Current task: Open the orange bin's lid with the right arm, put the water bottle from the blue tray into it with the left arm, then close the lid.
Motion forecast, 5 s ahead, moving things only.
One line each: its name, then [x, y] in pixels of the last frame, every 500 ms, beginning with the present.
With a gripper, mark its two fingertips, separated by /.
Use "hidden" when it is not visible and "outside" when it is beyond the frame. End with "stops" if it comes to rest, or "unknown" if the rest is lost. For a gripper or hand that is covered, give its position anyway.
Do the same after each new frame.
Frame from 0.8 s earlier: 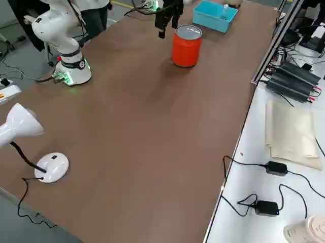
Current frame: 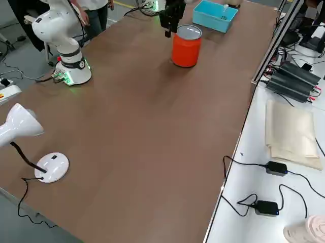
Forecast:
black robot gripper: [168, 37]/[175, 32] [181, 20]/[184, 19] [186, 20]/[188, 19] [190, 24]/[191, 23] [193, 28]/[194, 26] [195, 32]/[196, 31] [194, 27]/[195, 25] [193, 20]/[194, 18] stops

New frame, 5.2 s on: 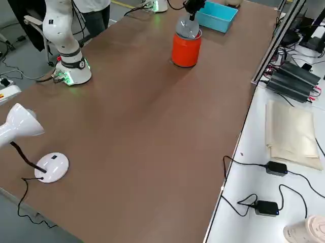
black robot gripper: [191, 20]/[193, 19] [190, 19]/[192, 18] [189, 19]/[190, 18] [189, 23]/[191, 22] [190, 28]/[191, 26] [190, 31]/[191, 30] [190, 30]/[191, 28] [190, 29]/[191, 27] [186, 24]/[188, 22] [177, 25]/[182, 20] [166, 30]/[176, 23]

